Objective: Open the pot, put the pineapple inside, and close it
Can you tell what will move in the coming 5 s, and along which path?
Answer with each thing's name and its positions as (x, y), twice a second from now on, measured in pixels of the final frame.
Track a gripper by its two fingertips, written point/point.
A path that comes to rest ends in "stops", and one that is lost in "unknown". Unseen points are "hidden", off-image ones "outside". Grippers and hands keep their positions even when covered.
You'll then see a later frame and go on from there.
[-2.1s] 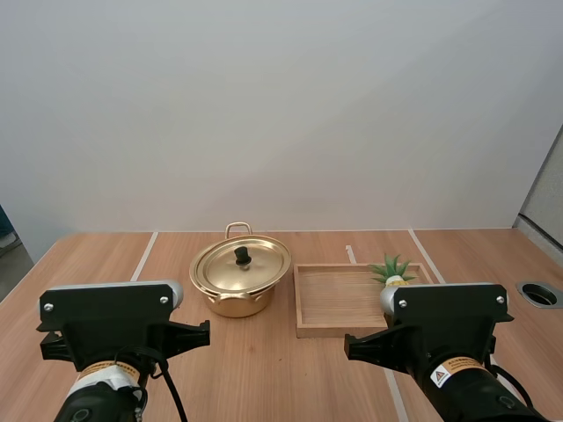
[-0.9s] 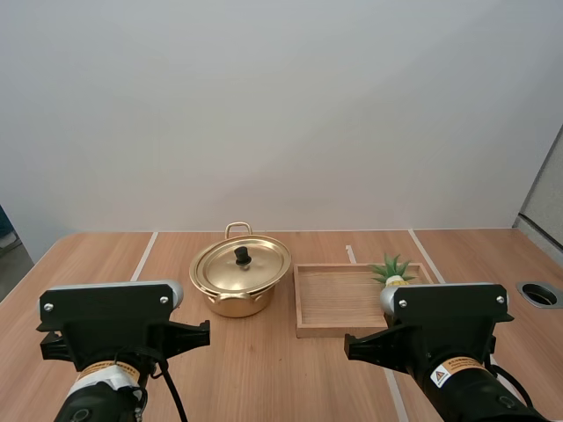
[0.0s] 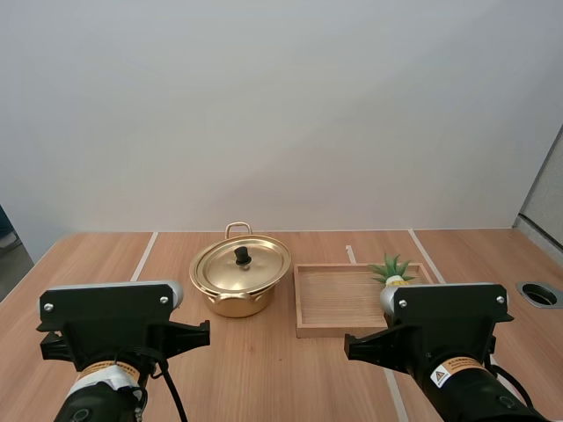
robot's left gripper: (149, 301)/(149, 301) (139, 248)/(139, 248) (122, 176)/(122, 176) (87, 112)/(87, 112) outside outside (170, 65)/(170, 65) (200, 122)/(200, 122) (197, 123)/(229, 126) (196, 130)/(242, 135) (210, 178)/(248, 181)
robot's right gripper: (392, 315)/(392, 315) (407, 263)/(407, 263) (445, 185)/(445, 185) (465, 119)/(465, 119) (478, 41)/(478, 41) (498, 24)/(498, 24) (493, 37)/(493, 37) (485, 58)/(485, 58) (485, 58)/(485, 58) (483, 63)/(483, 63) (475, 90)/(475, 90)

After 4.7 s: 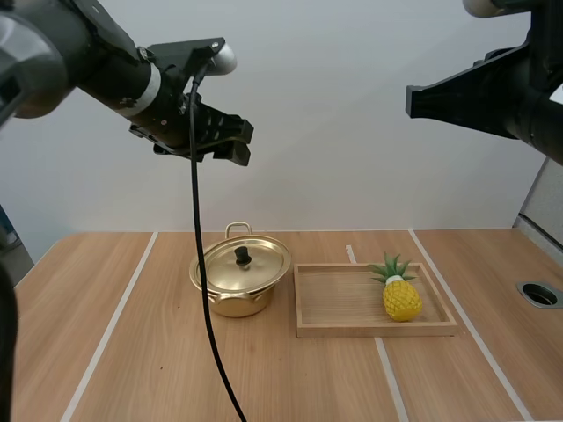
gold pot lid with black knob: (242, 264) (242, 264) (242, 264) (242, 264) (242, 264) (242, 264) (242, 264) (243, 258) (243, 237) (225, 142) (184, 41)
robot's left gripper: (203, 151)/(246, 155) (213, 188)/(249, 192) (223, 223)/(255, 225) (232, 234)/(263, 237) (229, 234)/(260, 238) (231, 253)/(261, 256) (231, 256)/(261, 259) (240, 257)/(251, 258) (241, 234)/(252, 236) (220, 135)/(235, 138) (185, 22)/(207, 29)
robot's right gripper: (481, 72)/(481, 72) (473, 94)/(473, 94) (464, 105)/(464, 105) (464, 109)/(464, 109) (464, 109)/(464, 109) (463, 116)/(463, 116) (462, 117)/(462, 117) (460, 122)/(460, 122) stops

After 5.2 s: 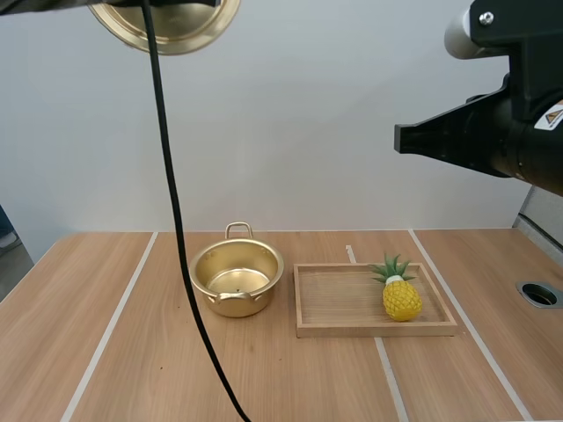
robot's right gripper: (460, 123)/(460, 123) (459, 125)/(459, 125) (440, 151)/(440, 151) (420, 188)/(420, 188) (415, 220)/(415, 220) (409, 252)/(409, 252) (404, 268)/(405, 268) (384, 282)/(425, 275) (381, 296)/(421, 291) (378, 312)/(417, 307) (380, 314)/(413, 309)

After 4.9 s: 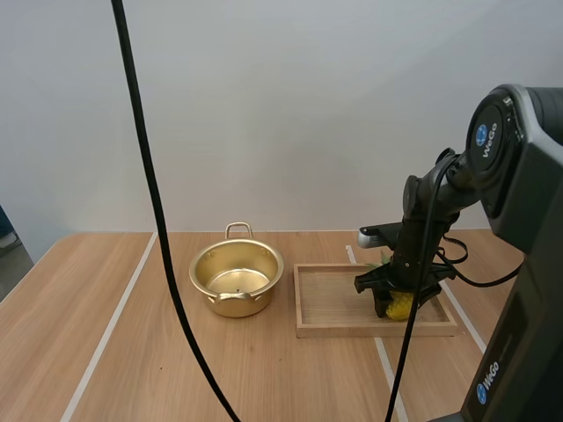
yellow toy pineapple: (398, 291) (397, 262) (408, 161) (421, 93) (355, 101) (289, 109) (273, 153) (258, 197) (243, 241) (244, 259) (242, 265)
robot's right gripper: (380, 314)/(414, 310) (377, 286)/(411, 282) (380, 182)/(421, 180) (373, 124)/(424, 125) (312, 133)/(361, 125) (256, 158)/(300, 140) (238, 203)/(275, 186) (231, 235)/(264, 218) (233, 266)/(262, 248) (236, 286)/(264, 268) (235, 290)/(262, 273)

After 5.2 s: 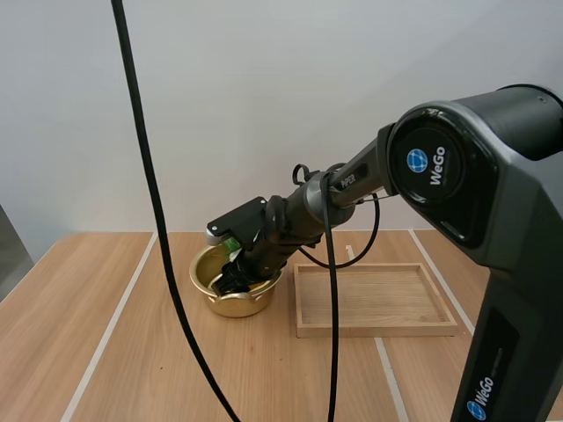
robot's right gripper: (234, 290)/(262, 272) (233, 289)/(263, 271) (232, 288)/(263, 269) (220, 269)/(252, 252) (207, 191)/(245, 175) (266, 130)/(309, 119) (337, 78)/(388, 71) (410, 47)/(414, 47) (415, 51)/(415, 51) (421, 41)/(421, 41) (422, 42)/(422, 42)

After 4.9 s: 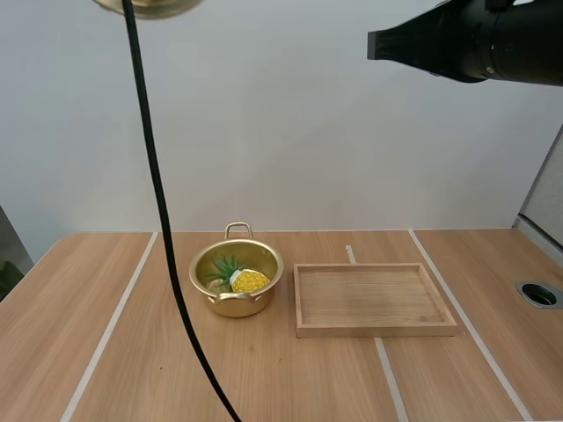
gold pot lid with black knob: (146, 0) (192, 86) (217, 155) (224, 200) (225, 235) (230, 253) (232, 264) (233, 263) stops
robot's left gripper: outside (195, 85)/(214, 90) (210, 142)/(226, 146) (220, 188)/(234, 192) (222, 223)/(234, 227) (229, 245)/(240, 248) (230, 254)/(241, 259) (230, 253)/(241, 258) (233, 252)/(244, 256) (234, 256)/(245, 260) (226, 250)/(251, 259)

